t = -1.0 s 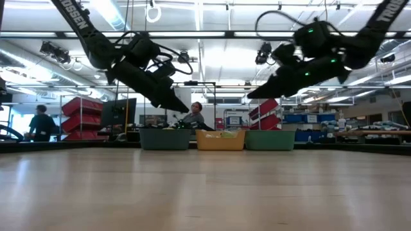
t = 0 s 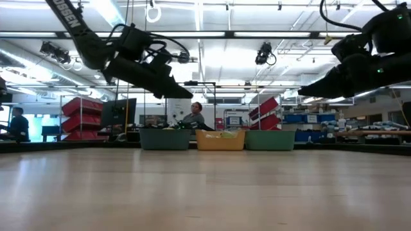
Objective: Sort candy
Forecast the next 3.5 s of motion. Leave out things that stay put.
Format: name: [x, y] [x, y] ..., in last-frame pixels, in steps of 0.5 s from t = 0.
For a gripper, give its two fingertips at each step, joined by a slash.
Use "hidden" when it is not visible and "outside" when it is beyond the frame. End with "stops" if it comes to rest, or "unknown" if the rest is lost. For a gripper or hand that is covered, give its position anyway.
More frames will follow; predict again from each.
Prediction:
robot's left gripper: [193, 97]/[193, 97] [161, 81]/[161, 81] [137, 80]/[137, 80] [128, 80]/[128, 80] [114, 62]/[114, 62] [113, 65]/[113, 65] [113, 70]/[113, 70] [113, 70]/[113, 70]
robot's right gripper: [298, 93]/[298, 93] [303, 88]/[303, 88] [304, 86]/[304, 86] [311, 84]/[311, 84] [313, 77]/[313, 77] stops

